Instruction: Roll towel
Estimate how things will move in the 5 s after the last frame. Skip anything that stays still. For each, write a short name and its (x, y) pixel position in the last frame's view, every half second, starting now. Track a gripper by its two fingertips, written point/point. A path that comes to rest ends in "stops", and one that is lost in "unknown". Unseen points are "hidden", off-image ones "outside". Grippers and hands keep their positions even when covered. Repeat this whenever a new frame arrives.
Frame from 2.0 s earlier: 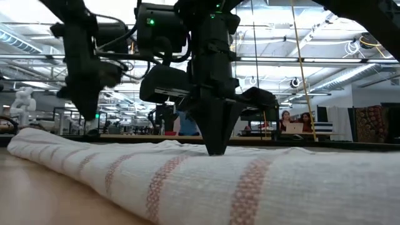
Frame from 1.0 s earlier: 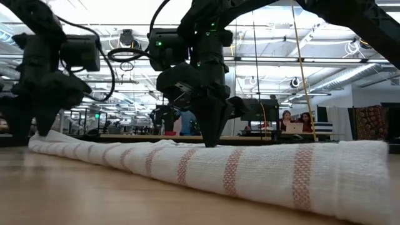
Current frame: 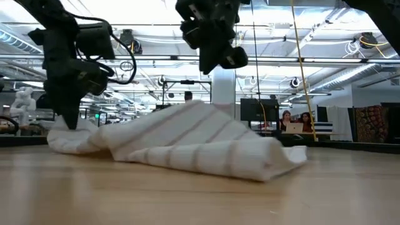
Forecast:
white towel with red stripes: (188, 142) (200, 152) (200, 152) (200, 152) (207, 151) (213, 150) (218, 151) (219, 156) stops
robot's left gripper: (72, 129)/(72, 129) (86, 128)/(86, 128) (92, 125)/(92, 125) (92, 125)/(92, 125) (94, 124)/(94, 124) (132, 91)/(132, 91) (144, 109)/(144, 109) (139, 120)/(139, 120) (133, 120)/(133, 120) stops
robot's right gripper: (204, 72)/(206, 74) (182, 78)/(192, 86) (202, 115)/(213, 119) (206, 141)/(217, 142) (217, 149)/(218, 149) (238, 119)/(238, 119) (240, 118)/(245, 118) (233, 119)/(247, 122) (230, 123)/(243, 124) (247, 87)/(256, 90) (320, 113)/(335, 114)

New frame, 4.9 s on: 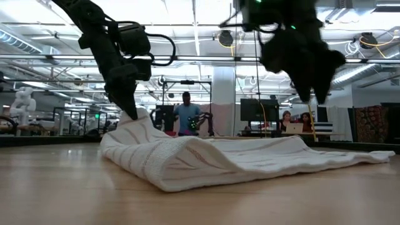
white towel with red stripes: (219, 156) (219, 156) (228, 159) (211, 162) (197, 165) (191, 167) stops
robot's left gripper: (134, 119)/(134, 119) (135, 118)/(135, 118) (137, 118)/(137, 117) (153, 108)/(153, 108) (165, 100)/(165, 100) (169, 106)/(169, 106) (153, 116)/(154, 115) (144, 127)/(144, 128) (147, 134)/(147, 134) (151, 122)/(151, 122) (137, 116)/(144, 113)
robot's right gripper: (307, 102)/(322, 104) (336, 147)/(354, 149) (367, 165)/(375, 165) outside outside outside (332, 38)/(352, 51) (294, 52)/(307, 63) (288, 55)/(299, 65) (276, 80)/(287, 85) (252, 126)/(262, 130)

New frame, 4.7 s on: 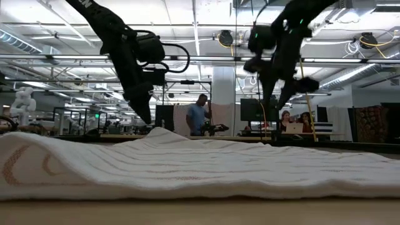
robot's left gripper: (147, 122)/(148, 122) (141, 113)/(150, 108) (141, 111)/(151, 107) (141, 112)/(151, 107) (140, 111)/(150, 108) (143, 112)/(152, 110) (143, 111)/(155, 104) (142, 112)/(154, 106) (153, 125)/(160, 118) (143, 126)/(142, 124) (157, 127)/(154, 128)
robot's right gripper: (265, 106)/(277, 110) (249, 130)/(259, 133) (253, 141)/(261, 143) (256, 146)/(259, 146) (265, 131)/(265, 131) (267, 133)/(269, 133) (270, 109)/(278, 111) (270, 85)/(276, 89) (260, 74)/(272, 80) (243, 58)/(256, 66) (247, 59)/(260, 67)

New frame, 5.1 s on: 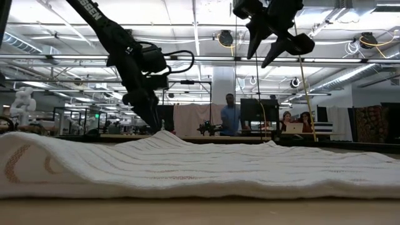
robot's left gripper: (157, 128)/(154, 128) (159, 133)/(157, 136) (148, 132)/(148, 134) (154, 123)/(155, 120) (153, 145)/(153, 145) (159, 103)/(160, 103) (163, 99)/(164, 98) (155, 89)/(155, 87) (143, 99)/(149, 91) (143, 106)/(152, 97) (164, 93)/(175, 78)
robot's right gripper: (249, 60)/(262, 68) (253, 63)/(265, 70) (254, 64)/(266, 71) (255, 64)/(267, 71) (255, 67)/(266, 73) (256, 68)/(265, 74) (267, 72)/(270, 76) (269, 64)/(268, 70) (281, 58)/(281, 66) (314, 62)/(316, 66) (306, 83)/(314, 90)

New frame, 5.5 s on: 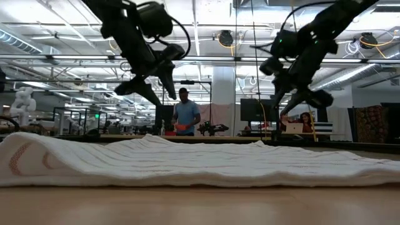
robot's left gripper: (161, 107)/(174, 99) (140, 118)/(163, 107) (139, 123)/(161, 111) (143, 122)/(165, 110) (158, 115)/(179, 98) (151, 120)/(171, 107) (145, 136)/(166, 125) (141, 128)/(161, 118) (138, 134)/(157, 127) (139, 139)/(157, 131) (136, 146)/(155, 140)
robot's right gripper: (273, 109)/(280, 115) (252, 125)/(266, 132) (262, 128)/(273, 133) (267, 127)/(278, 132) (266, 107)/(277, 111) (254, 122)/(265, 127) (255, 129)/(266, 133) (255, 127)/(266, 133) (252, 132)/(264, 138) (254, 140)/(265, 145) (259, 141)/(271, 146)

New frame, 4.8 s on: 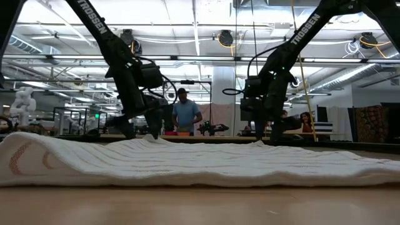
white towel with red stripes: (191, 162) (191, 162) (191, 162) (191, 162) (191, 162) (191, 162) (190, 163) (188, 163) (188, 162) (186, 162) (177, 152)
robot's left gripper: (136, 146)/(155, 139) (136, 146)/(156, 139) (137, 146)/(156, 139) (137, 146)/(157, 139) (137, 146)/(157, 139) (139, 146)/(156, 139) (144, 144)/(150, 142) (146, 143)/(147, 143) (146, 143)/(147, 143) (153, 130)/(154, 129) (173, 99)/(173, 98)
robot's right gripper: (258, 141)/(269, 146) (253, 140)/(265, 145) (254, 142)/(265, 146) (256, 146)/(263, 148) (251, 144)/(263, 148) (250, 145)/(257, 147) (255, 146)/(260, 148) (253, 144)/(265, 149) (255, 146)/(257, 147) (254, 145)/(254, 145) (248, 134)/(248, 134)

